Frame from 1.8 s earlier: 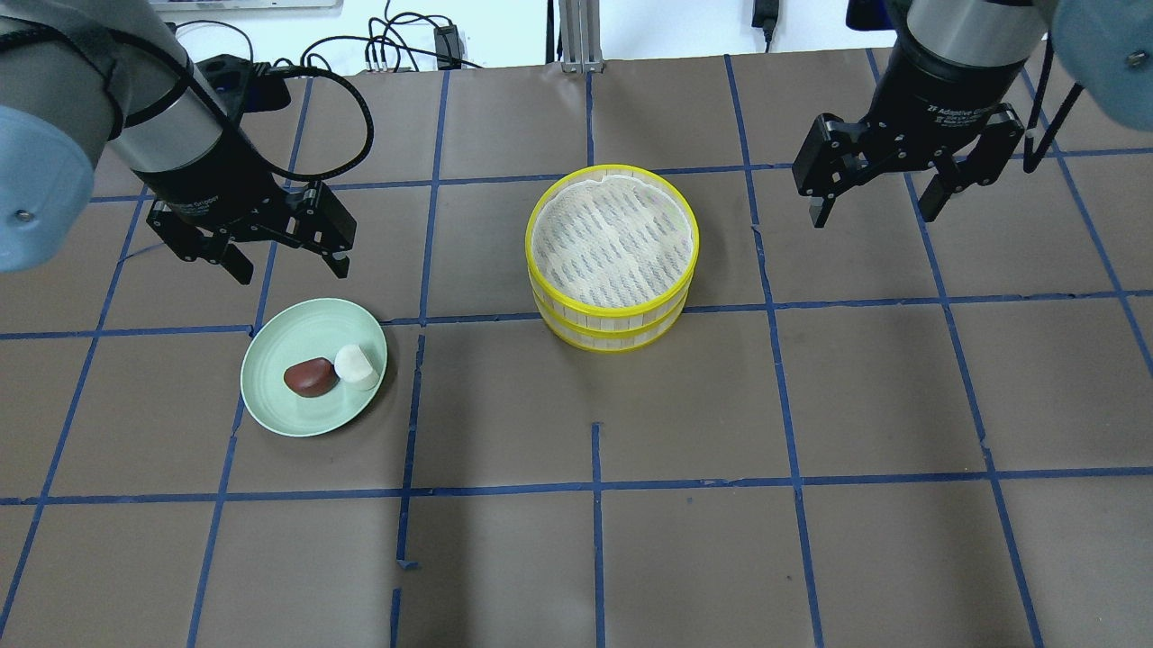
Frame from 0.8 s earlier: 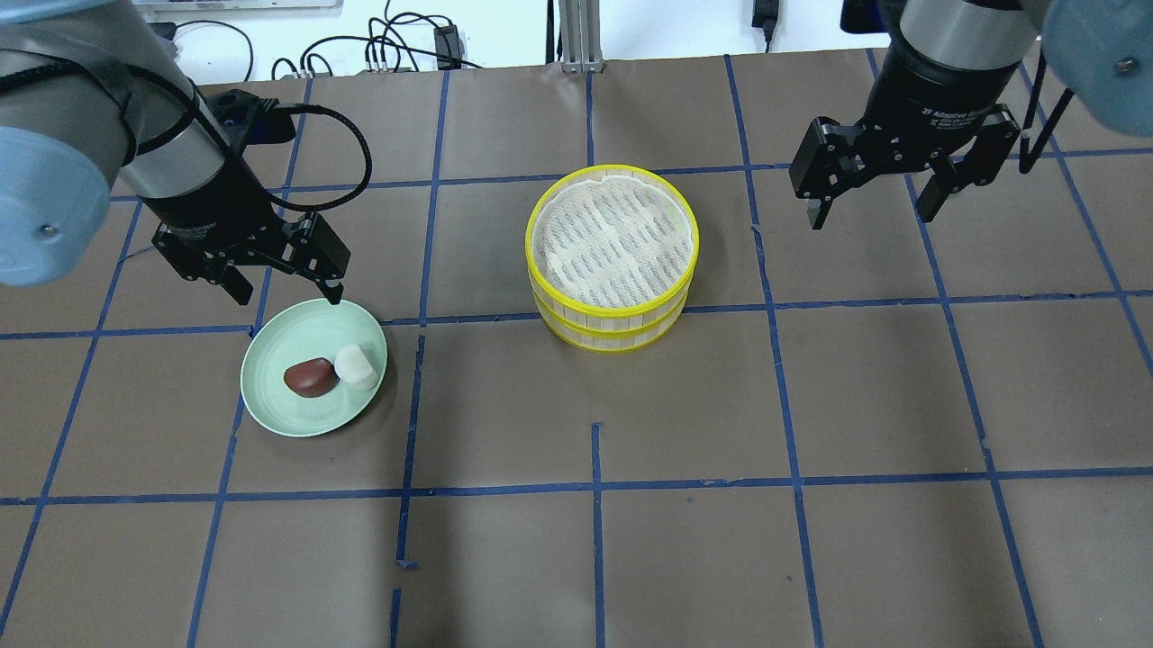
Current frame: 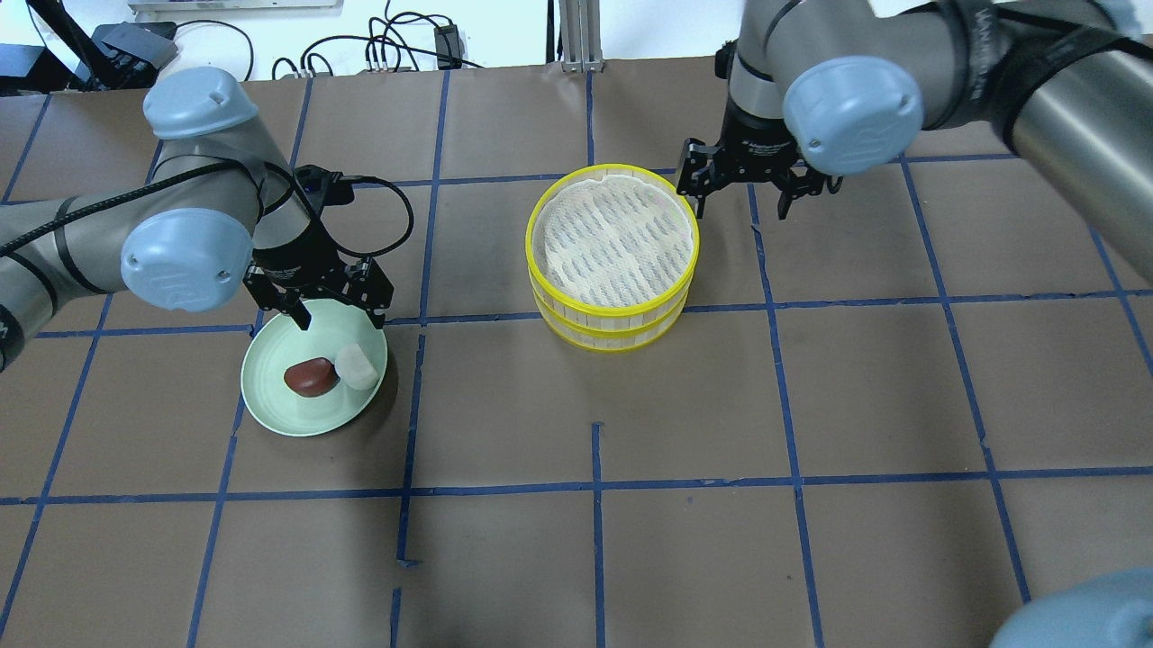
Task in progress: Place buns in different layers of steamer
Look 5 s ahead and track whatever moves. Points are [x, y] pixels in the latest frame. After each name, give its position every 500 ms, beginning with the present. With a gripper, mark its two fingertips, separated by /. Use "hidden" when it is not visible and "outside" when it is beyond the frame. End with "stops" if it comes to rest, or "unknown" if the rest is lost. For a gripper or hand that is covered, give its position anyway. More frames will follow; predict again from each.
yellow-rimmed steamer layer with cloth liner: [612, 248] [612, 248] [610, 249] [614, 241] [691, 209] [783, 207] [813, 221] [814, 228] [812, 226] [750, 224] [649, 225]
white bun: [355, 365] [355, 365] [358, 370] [360, 373] [353, 351] [378, 300] [468, 272] [564, 272] [606, 268] hidden hidden
robot's left gripper: [315, 331]/[383, 329] [335, 358]/[397, 356] [347, 366]/[390, 365] [359, 375]/[367, 375] [352, 351]/[354, 351] [357, 288]/[360, 288] [461, 265]/[463, 265] [570, 268]/[575, 267] [565, 271]/[609, 260] [438, 269]/[506, 270] [316, 350]/[382, 358]
robot's right gripper: [700, 213]/[775, 215] [668, 242]/[738, 243] [676, 258]/[713, 260] [689, 249]/[695, 249] [766, 202]/[772, 202] [877, 199]/[883, 199] [895, 221]/[901, 220] [893, 225]/[899, 225] [893, 224]/[899, 225] [843, 218]/[849, 218] [725, 237]/[732, 239]

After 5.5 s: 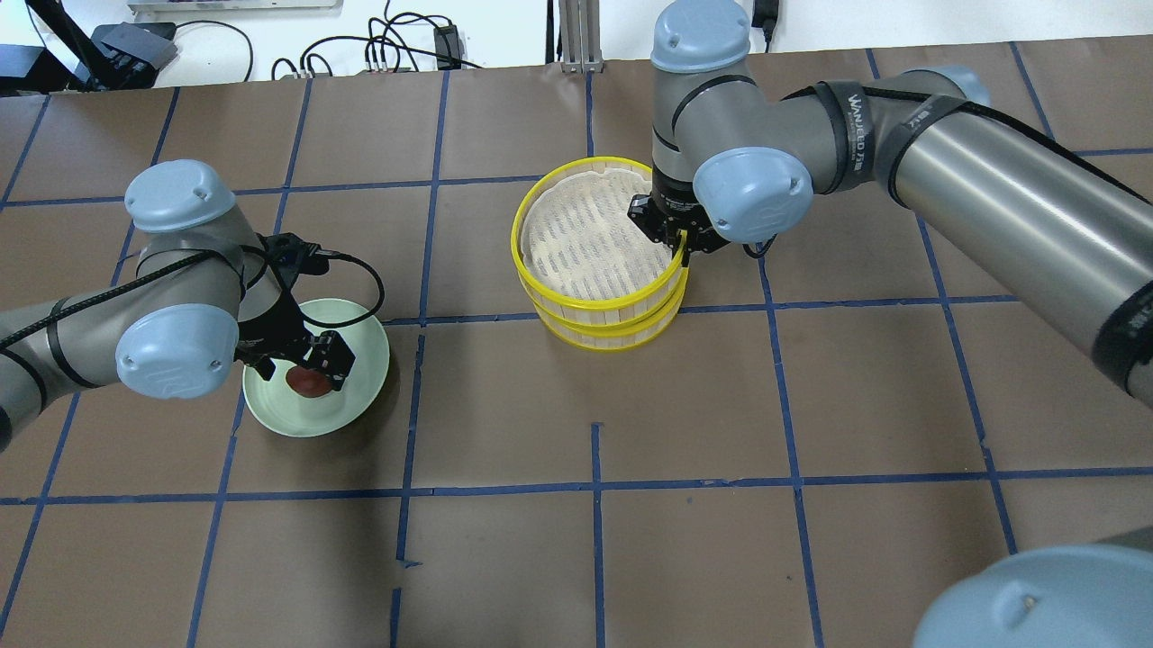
yellow-rimmed steamer layer with cloth liner: [598, 241] [608, 241] [616, 242] stops
reddish-brown bun: [312, 376] [312, 377] [311, 374] [304, 327] [319, 280] [436, 241] [561, 218] [611, 208] [610, 227] [614, 249] [621, 272]
robot's left gripper: [277, 380]/[341, 388] [283, 373]/[344, 379] [302, 375]/[335, 381] [295, 326]/[305, 327] [315, 276]/[325, 276] [426, 238]/[435, 237] [562, 210]/[569, 205] [594, 212]/[617, 195] [569, 213]/[629, 177] [554, 206]/[617, 182] [460, 197]/[527, 191]
robot's right gripper: [679, 259]/[685, 260] [685, 257]/[691, 258] [698, 255]/[704, 256] [698, 263]/[709, 265] [698, 223]/[767, 231] [808, 182]/[907, 185] [816, 183]/[922, 179] [806, 173]/[907, 169] [806, 183]/[905, 178] stops

